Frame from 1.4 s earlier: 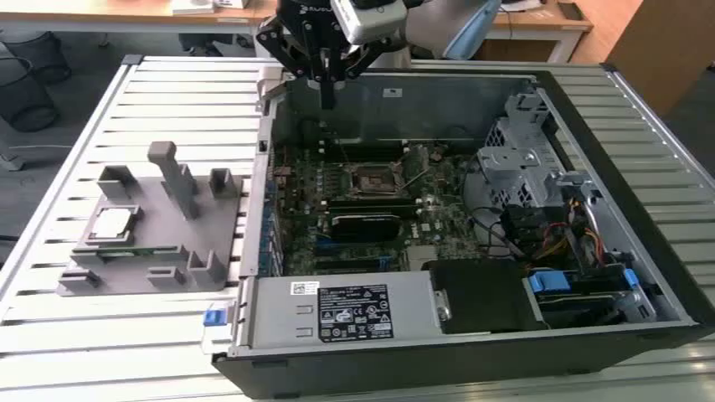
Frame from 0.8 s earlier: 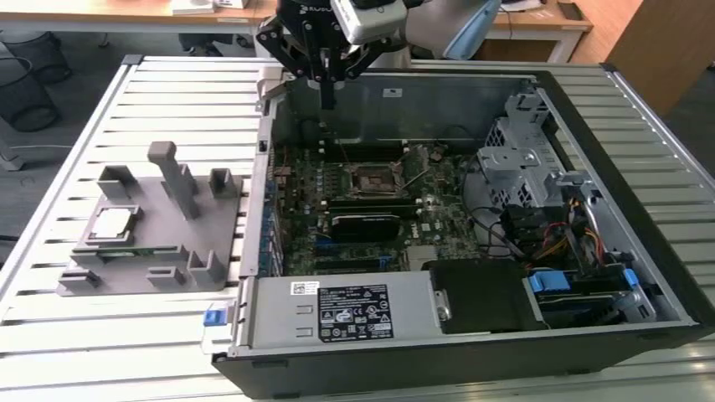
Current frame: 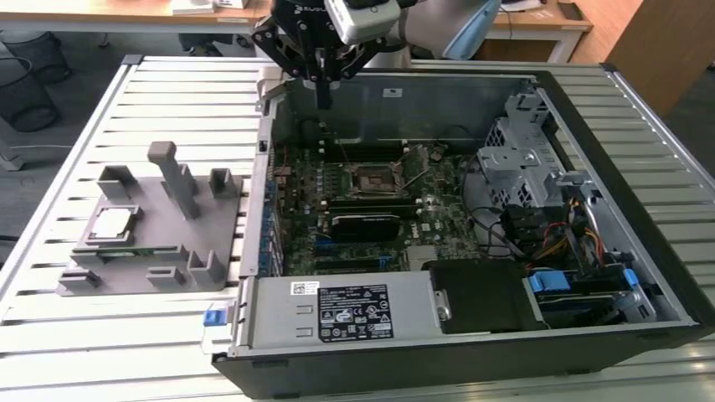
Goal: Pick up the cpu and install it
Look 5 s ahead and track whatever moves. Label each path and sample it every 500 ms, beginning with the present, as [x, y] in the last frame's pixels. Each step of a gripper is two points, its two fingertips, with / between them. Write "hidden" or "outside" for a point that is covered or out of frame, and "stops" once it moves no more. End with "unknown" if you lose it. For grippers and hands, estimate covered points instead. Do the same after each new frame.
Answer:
gripper: [326, 111]/[325, 111] [323, 111]/[323, 111] [321, 111]/[320, 111] [318, 111]/[318, 111] [316, 111]/[315, 111] [313, 111]/[313, 111] [312, 111]/[312, 111] [310, 112]/[309, 112] [307, 112]/[306, 112] [302, 112]/[302, 112] [295, 111]/[294, 111]

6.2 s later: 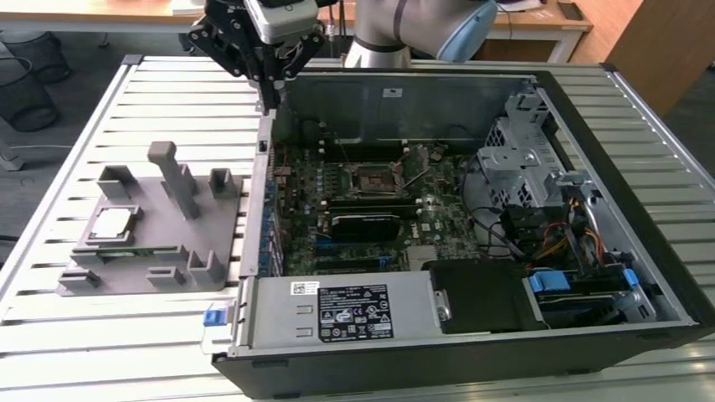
gripper: [275, 110]/[275, 110] [269, 110]/[268, 110] [263, 110]/[262, 110] [256, 109]/[256, 109] [250, 109]/[250, 109] [245, 109]/[244, 109] [239, 109]/[238, 109] [231, 108]/[231, 108] [224, 108]/[224, 108] [216, 108]/[216, 108] [209, 108]/[208, 108]

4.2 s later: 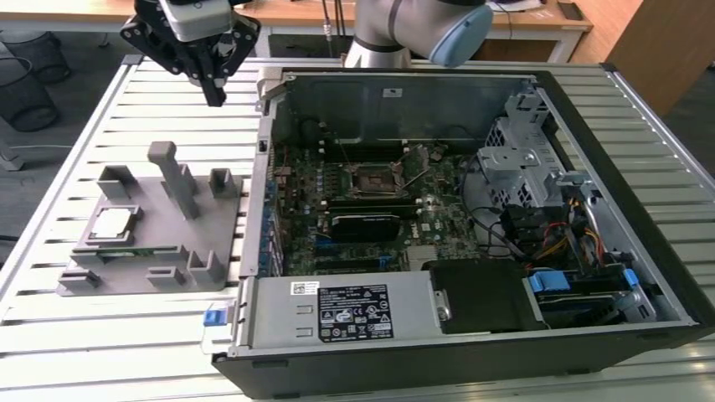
gripper: [221, 108]/[220, 108] [213, 108]/[213, 108] [206, 108]/[205, 108] [198, 107]/[197, 107] [188, 107]/[187, 107] [176, 107]/[175, 107] [164, 107]/[164, 107] [153, 106]/[152, 106] [140, 106]/[139, 106] [121, 106]/[120, 106] [100, 110]/[100, 110]

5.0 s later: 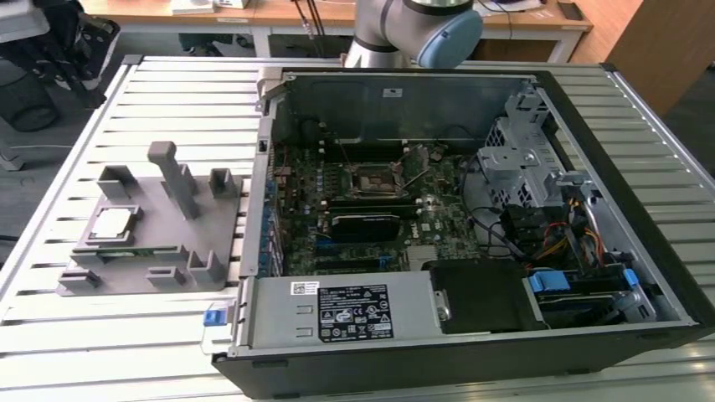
gripper: [100, 110]/[100, 110] [83, 116]/[82, 116] [71, 118]/[70, 118] [63, 120]/[62, 120] [63, 123]/[62, 123] [65, 130]/[64, 130] [66, 140]/[65, 140] [76, 147]/[61, 147] [87, 152]/[53, 152] [97, 155]/[46, 158] [103, 161]/[44, 163]

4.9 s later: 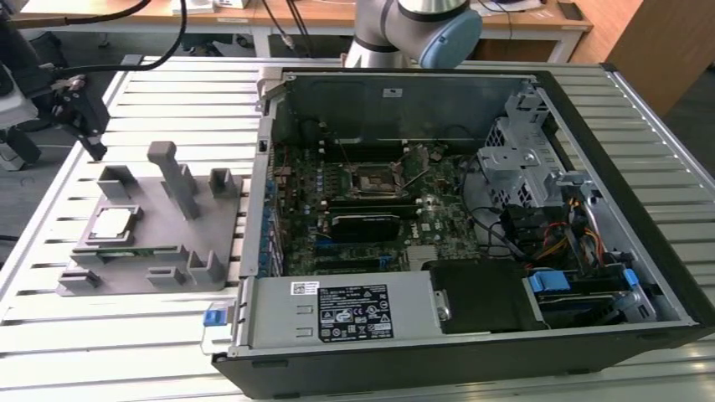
gripper: [102, 159]/[44, 162] [105, 165]/[47, 168] [108, 169]/[50, 173] [110, 173]/[55, 176] [109, 178]/[54, 180] [110, 182]/[56, 184] [113, 185]/[60, 188] [115, 189]/[63, 192] [118, 193]/[66, 195] [120, 196]/[68, 198] [122, 199]/[71, 201]

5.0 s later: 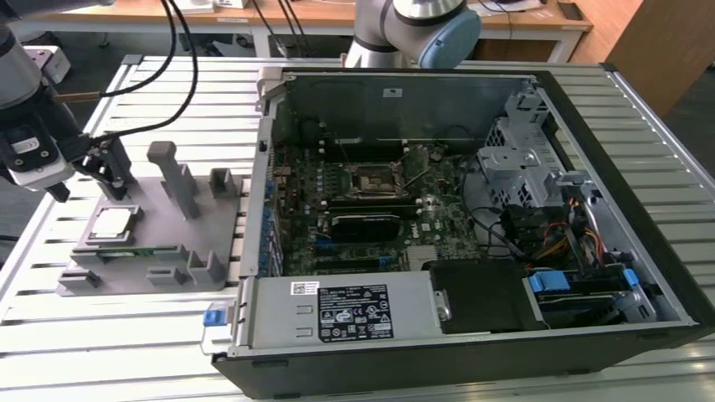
gripper: [122, 199]/[71, 201] [125, 203]/[75, 205] [127, 208]/[77, 210] [129, 211]/[80, 213] [130, 214]/[82, 216] [132, 218]/[85, 219] [134, 221]/[87, 222] [135, 222]/[88, 223] [136, 224]/[89, 225] stops

